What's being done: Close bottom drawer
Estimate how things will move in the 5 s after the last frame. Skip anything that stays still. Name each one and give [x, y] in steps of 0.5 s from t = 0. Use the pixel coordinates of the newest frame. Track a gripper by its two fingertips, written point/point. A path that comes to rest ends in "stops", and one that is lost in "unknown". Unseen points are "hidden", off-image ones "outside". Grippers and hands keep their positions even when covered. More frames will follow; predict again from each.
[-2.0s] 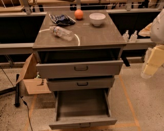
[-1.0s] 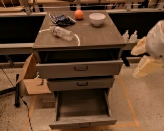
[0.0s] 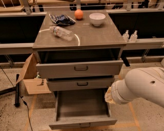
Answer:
robot gripper with yellow fingers: [105, 97]/[106, 100] [104, 99]/[105, 102] [102, 104]/[103, 107] [99, 107]/[99, 110] [96, 110]/[97, 113] [94, 113]/[95, 116] [94, 118]/[95, 120] [94, 118]/[95, 120] [97, 121]/[98, 123] [98, 124]/[99, 126] [99, 126]/[100, 128]

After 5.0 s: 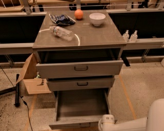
gray drawer with black handle: [83, 108] [83, 107] [83, 106] [82, 105] [82, 102] [82, 98] [81, 95] [81, 92] [81, 90] [81, 89] [81, 88]
robot gripper with yellow fingers: [99, 126]/[100, 128] [98, 125]/[99, 126] [98, 123]/[99, 124] [97, 121]/[99, 121] [97, 116]/[99, 116] [97, 111]/[99, 111] [96, 106]/[98, 106] [96, 103]/[98, 103] [95, 100]/[97, 100] [95, 99]/[97, 99] [94, 97]/[96, 97]

